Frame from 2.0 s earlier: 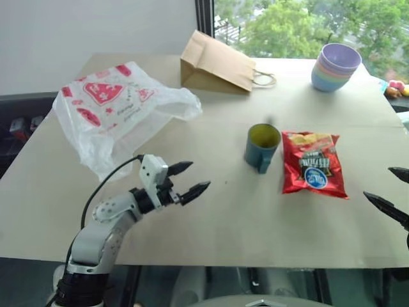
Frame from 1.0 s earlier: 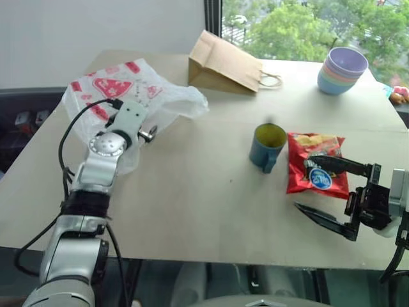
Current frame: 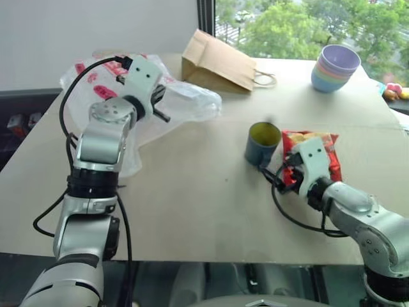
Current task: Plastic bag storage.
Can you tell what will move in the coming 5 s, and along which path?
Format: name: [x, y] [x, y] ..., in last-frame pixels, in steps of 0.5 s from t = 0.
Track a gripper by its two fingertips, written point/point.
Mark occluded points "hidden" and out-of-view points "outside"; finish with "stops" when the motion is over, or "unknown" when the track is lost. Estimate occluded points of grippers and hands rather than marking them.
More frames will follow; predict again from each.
white plastic bag with red print: [134, 107] [137, 107] [157, 111] [174, 117] [201, 118] [200, 118] [201, 118] [203, 118] [205, 118] [208, 116] [212, 116]
blue mug with green interior: [263, 146] [264, 141] [243, 161] [203, 137] [215, 122] [205, 123] hidden hidden hidden hidden hidden
left gripper: [160, 86]/[165, 88] [169, 89]/[173, 91] [189, 87]/[190, 90] [211, 79]/[212, 82] [222, 90]/[222, 92] [211, 86]/[211, 89] [204, 92]/[206, 97] [213, 100]/[220, 110] [223, 108]/[233, 123] [222, 110]/[234, 123] [215, 111]/[224, 125]
right gripper: [258, 166]/[285, 154] [263, 152]/[272, 147] [261, 144]/[264, 141] [221, 122]/[224, 119] [222, 112]/[226, 109] [212, 114]/[225, 106] [221, 119]/[240, 107] [240, 125]/[264, 111] [259, 132]/[288, 114] [270, 168]/[297, 140] [271, 173]/[299, 142]

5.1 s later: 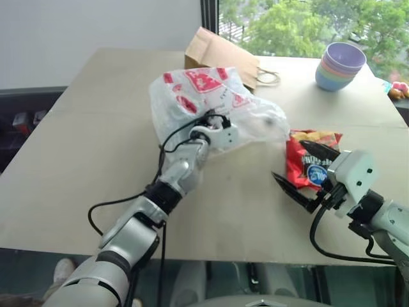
white plastic bag with red print: [213, 116] [215, 117] [219, 117] [219, 117] [217, 116] [208, 116] [210, 120] [211, 120] [207, 120] [205, 119] [208, 117]
red chip packet: [313, 163] [313, 162] [313, 160] [294, 157] [238, 143] [214, 113] [208, 111] [210, 111] [208, 114] stops
left gripper: [213, 111]/[222, 125] [208, 96]/[214, 102] [206, 77]/[210, 79] [207, 76]/[211, 79] [212, 74]/[215, 76] [213, 90]/[215, 93] [212, 96]/[213, 98] [208, 91]/[215, 97] [186, 117]/[199, 130] [164, 157]/[174, 173] [175, 166]/[190, 178]
right gripper: [271, 171]/[299, 141] [294, 173]/[312, 152] [321, 173]/[326, 162] [303, 170]/[306, 164] [254, 151]/[258, 145] [212, 112]/[215, 107] [204, 118]/[220, 99] [243, 131]/[269, 113] [266, 136]/[292, 125] [273, 132]/[289, 125] [276, 126]/[284, 122]

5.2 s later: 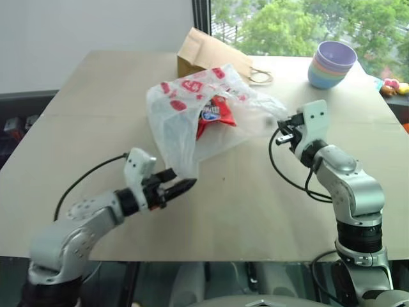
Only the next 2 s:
white plastic bag with red print: [209, 116] [220, 95] [238, 69] [242, 106] [242, 144]
red chip packet: [212, 115] [233, 114] [262, 112] hidden hidden
left gripper: [180, 169]/[197, 180] [158, 92]/[173, 97] [135, 0]/[137, 0] [143, 86]/[154, 92] [138, 172]/[160, 187]
right gripper: [278, 123]/[282, 120] [311, 72]/[314, 70] [353, 10]/[355, 6] [340, 117]/[353, 106] [334, 214]/[355, 194]

